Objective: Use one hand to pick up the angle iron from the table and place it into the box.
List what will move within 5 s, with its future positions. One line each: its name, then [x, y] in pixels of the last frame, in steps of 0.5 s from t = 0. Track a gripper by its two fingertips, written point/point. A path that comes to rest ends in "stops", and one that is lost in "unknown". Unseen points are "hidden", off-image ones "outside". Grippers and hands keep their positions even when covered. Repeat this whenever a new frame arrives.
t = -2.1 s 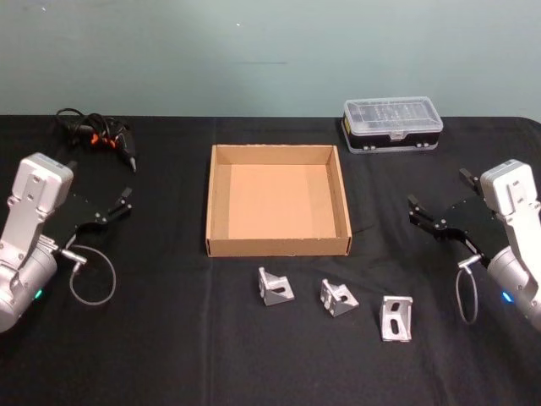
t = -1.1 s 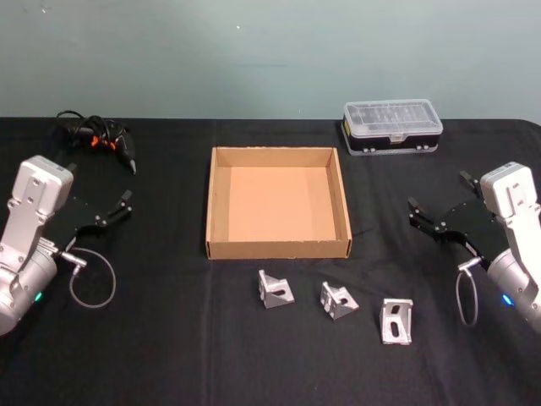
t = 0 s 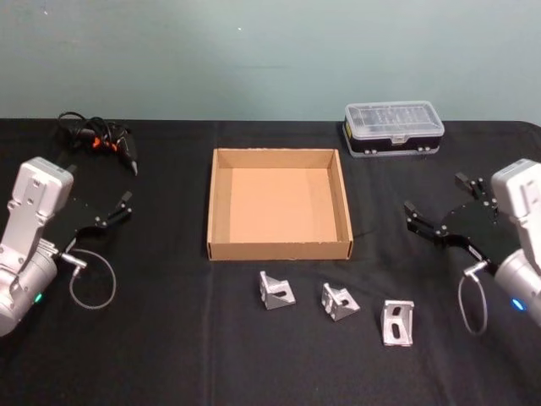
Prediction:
silver slotted angle bracket: [396, 321] [396, 321] [396, 321] [396, 321] [396, 321] [396, 321] [395, 313] [393, 305] [386, 287] [360, 223] [326, 195]
robot's right gripper: [410, 203]/[458, 176] [409, 268]/[444, 225] [410, 334]/[426, 281] [393, 326]/[408, 277] [393, 327]/[409, 279] [393, 322]/[407, 282] [398, 310]/[404, 293] [402, 304]/[404, 299] [402, 279]/[404, 274] [381, 206]/[384, 202] [336, 181]/[339, 178]

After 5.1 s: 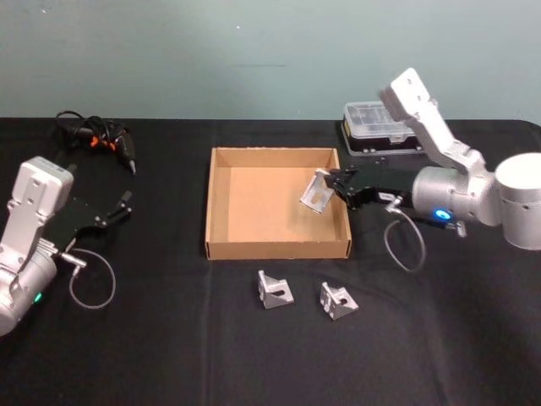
silver slotted angle bracket: [319, 191] [307, 185] [304, 188] [303, 192] stops
robot's right gripper: [331, 179]/[334, 176] [315, 171]/[318, 168] [313, 174]/[316, 171] [312, 176]/[315, 173] [305, 181]/[319, 168] [300, 188]/[327, 163] [306, 198]/[337, 168] [328, 243]/[362, 209] [327, 299]/[362, 260] [315, 311]/[350, 273] [314, 305]/[350, 268]

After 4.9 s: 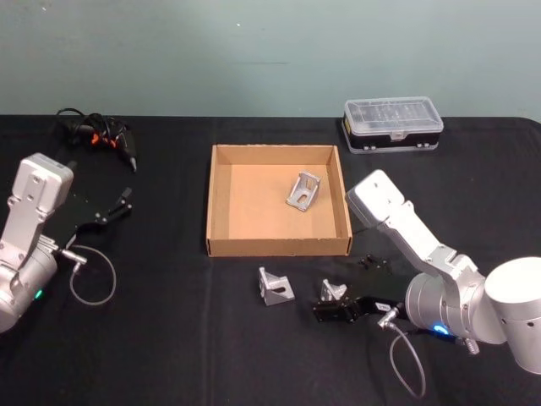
silver slotted angle bracket: [338, 299] [338, 299] [339, 298] [340, 298] [329, 268] [308, 218] [285, 192] [268, 189] [264, 198] stops
robot's right gripper: [314, 305]/[350, 268] [316, 304]/[348, 270] [323, 296]/[340, 279] [332, 289]/[336, 286] [322, 265]/[325, 261] [304, 204]/[308, 201] [272, 180]/[275, 177] [257, 182]/[260, 180] [255, 184]/[258, 181] [246, 188]/[263, 176] [240, 195]/[272, 172]

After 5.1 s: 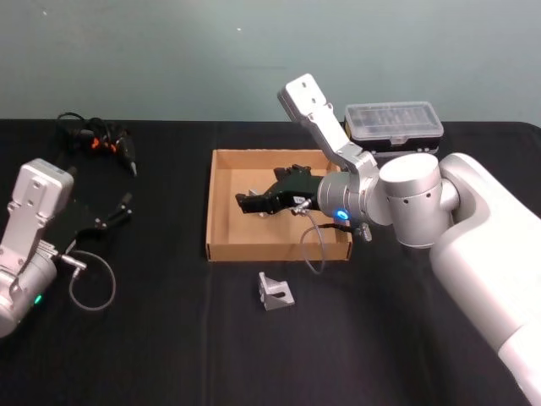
silver slotted angle bracket: [275, 289] [275, 289] [275, 289] [275, 289] [275, 289] [275, 289] [275, 289] [275, 289] [273, 289] [271, 288] [272, 275]
robot's right gripper: [240, 196]/[276, 171] [254, 205]/[291, 178] [259, 256]/[298, 224] [247, 293]/[287, 258] [243, 292]/[284, 261] [237, 296]/[279, 267] [238, 297]/[279, 268] [245, 291]/[271, 273] [256, 284]/[263, 279] stops

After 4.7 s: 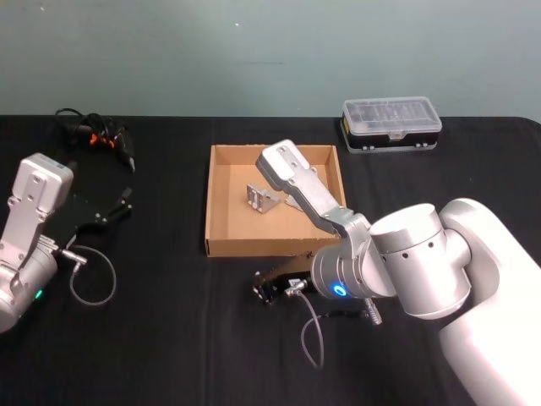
silver slotted angle bracket: [270, 288] [274, 267] [277, 247] [290, 230] [296, 220] [293, 214] [289, 211] stops
robot's right gripper: [258, 283]/[262, 280] [252, 277]/[256, 274] [259, 243]/[264, 240] [282, 218]/[286, 215] [289, 213]/[294, 211] [286, 209]/[290, 207] [280, 205]/[284, 203] [274, 207]/[288, 201] [264, 211]/[297, 197] [257, 212]/[299, 194] [274, 189]/[321, 167]

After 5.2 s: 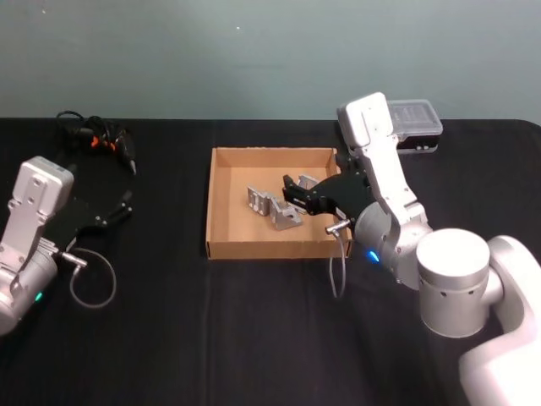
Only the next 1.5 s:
robot's right gripper: [287, 181]/[336, 158] [311, 178]/[360, 156] [327, 189]/[374, 163] [325, 189]/[373, 162]

